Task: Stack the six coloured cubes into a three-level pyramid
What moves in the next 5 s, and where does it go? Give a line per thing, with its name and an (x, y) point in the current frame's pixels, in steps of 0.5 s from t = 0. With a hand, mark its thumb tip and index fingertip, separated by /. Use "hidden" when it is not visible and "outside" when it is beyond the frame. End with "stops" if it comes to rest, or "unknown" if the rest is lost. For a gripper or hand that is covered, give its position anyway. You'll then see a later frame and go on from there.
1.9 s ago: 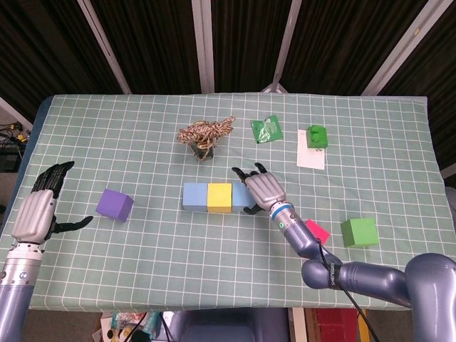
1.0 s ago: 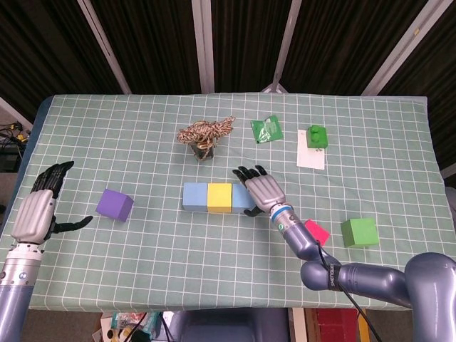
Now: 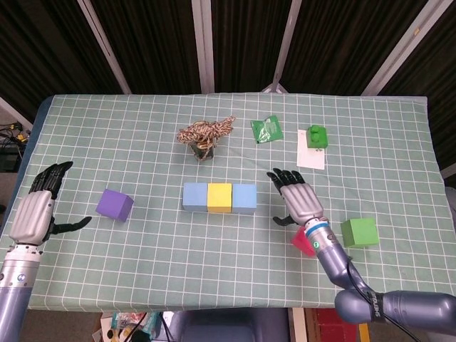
left robot hand: (90, 217)/(72, 162) (90, 214)/(73, 160) (103, 209)/(97, 158) (118, 206)/(120, 161) (136, 208)/(143, 168) (156, 213)/(168, 175) (167, 218)/(181, 183) (165, 220)/(178, 184) (168, 222)/(181, 186) stops
right robot hand: (274, 218)/(268, 173) (306, 221)/(308, 174) (315, 221)/(318, 174) (316, 220)/(321, 172) (316, 220)/(321, 172) (316, 220)/(321, 172) (315, 218)/(322, 170) (314, 219)/(321, 171) (313, 219)/(320, 172) (311, 221)/(317, 174) (311, 221)/(317, 174)

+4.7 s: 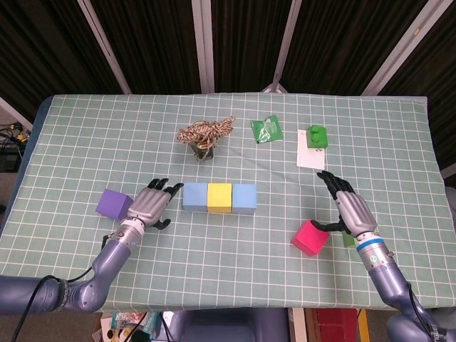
left robot hand: (170, 220)/(182, 185) (172, 221)/(185, 185) (175, 221)/(188, 185) (177, 221)/(190, 185) (179, 221)/(192, 185) (178, 221)/(192, 185) (165, 220)/(178, 177) (143, 211)/(145, 160) (112, 219)/(104, 165) (99, 224)/(89, 168) (102, 225)/(92, 169)
right robot hand: (311, 221)/(317, 173) (310, 222)/(316, 174) (310, 223)/(316, 175) (309, 223)/(315, 175) (309, 223)/(314, 176) (309, 224)/(314, 176) (309, 224)/(314, 176) (311, 226)/(315, 178) (317, 241)/(311, 194) (321, 257)/(306, 212) (316, 260)/(305, 215)

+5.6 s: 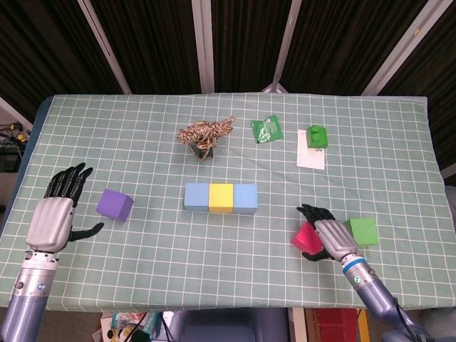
red cube: (310, 237) (312, 234) (318, 228) (317, 225) (315, 224) (317, 220) (318, 218) (318, 218) (316, 216) (311, 210) (297, 195)
right robot hand: (303, 253)/(298, 208) (311, 249)/(308, 204) (323, 241)/(322, 198) (319, 236)/(318, 193) (314, 239)/(312, 195) (317, 234)/(317, 190) (319, 230)/(319, 187) (315, 231)/(314, 187) (312, 228)/(312, 184) (307, 222)/(307, 176) (293, 208)/(290, 160)

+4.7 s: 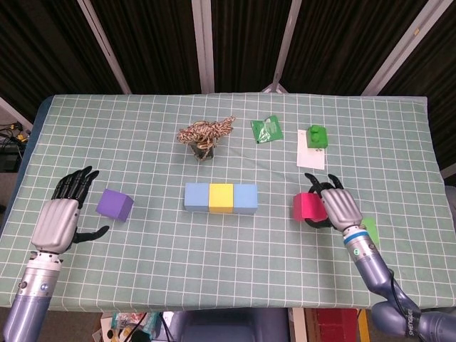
red cube: (310, 207) (291, 188) (257, 193) (244, 191) (243, 189) (237, 190) (231, 192) stops
left robot hand: (108, 227)/(98, 172) (106, 224)/(93, 168) (101, 222)/(86, 165) (100, 221)/(84, 164) stops
right robot hand: (306, 219)/(306, 174) (287, 202)/(281, 153) (256, 208)/(244, 160) (240, 204)/(231, 157) (235, 200)/(236, 152) (230, 201)/(232, 153) (226, 203)/(223, 155) (226, 202)/(222, 154) stops

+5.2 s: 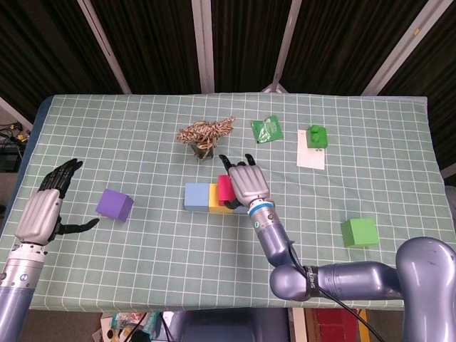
left robot hand: (98, 219)/(82, 162) (98, 219)/(83, 162) (99, 220)/(83, 162) (99, 220)/(83, 163) (99, 221)/(83, 163) (99, 221)/(83, 163) (98, 220)/(82, 162) (98, 221)/(82, 163) (98, 222)/(86, 166) (96, 219)/(99, 167) (93, 216)/(109, 169)
right robot hand: (225, 202)/(220, 155) (227, 202)/(222, 155) (228, 203)/(223, 156) (229, 204)/(224, 157) (230, 204)/(224, 158) (230, 206)/(224, 161) (231, 208)/(224, 162) (256, 202)/(252, 154) (309, 208)/(316, 160) (319, 212)/(329, 164) (326, 214)/(338, 167)

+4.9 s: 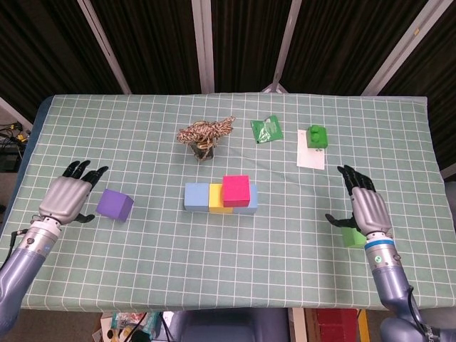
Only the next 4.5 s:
purple cube: (115, 205) (115, 205) (115, 205) (115, 205) (118, 203) (122, 198) (134, 181) (157, 178) (181, 187) (191, 188)
left robot hand: (94, 216)/(108, 167) (99, 217)/(117, 173) (104, 218)/(126, 177) (105, 217)/(128, 179) (107, 213)/(128, 177) (112, 209)/(130, 173) (124, 192)/(142, 152) (148, 189)/(165, 147) (173, 198)/(192, 157) (183, 201)/(202, 159)

